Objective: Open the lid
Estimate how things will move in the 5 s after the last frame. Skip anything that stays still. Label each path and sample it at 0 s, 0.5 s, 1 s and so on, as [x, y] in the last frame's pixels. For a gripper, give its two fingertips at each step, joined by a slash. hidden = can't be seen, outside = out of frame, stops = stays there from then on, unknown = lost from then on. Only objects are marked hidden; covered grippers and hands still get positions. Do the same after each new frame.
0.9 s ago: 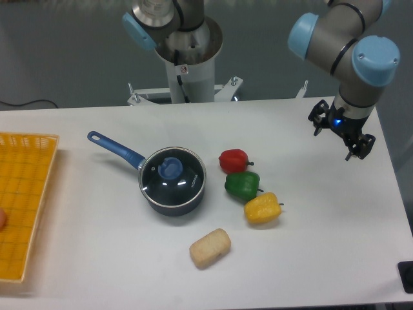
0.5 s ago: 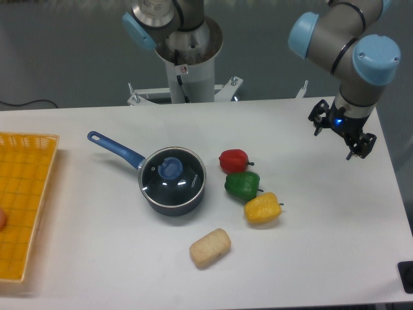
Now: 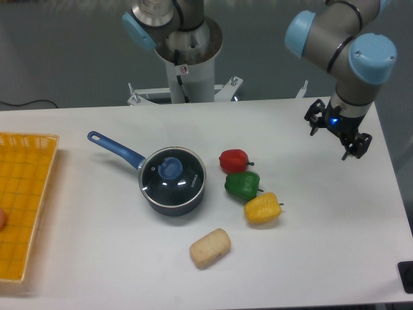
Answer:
gripper: [345, 156]/[316, 134] [314, 160]/[284, 137] [264, 161]/[238, 136] [219, 176]/[200, 147] [200, 182]/[189, 150] [185, 183]/[178, 151] [178, 185]/[173, 154] [176, 184]/[171, 153] [173, 185]/[169, 154] stops

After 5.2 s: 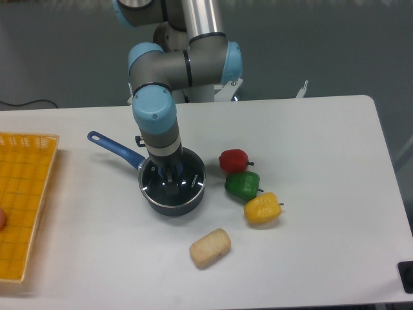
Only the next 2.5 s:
glass lid with blue knob: [172, 176] [172, 176] [173, 180] [174, 180] [177, 173] [181, 165]
gripper: [174, 188]/[170, 158] [175, 186]/[172, 161] [176, 185]/[173, 163] [177, 184]/[174, 163] [181, 180]/[177, 158] [185, 168]/[180, 145]

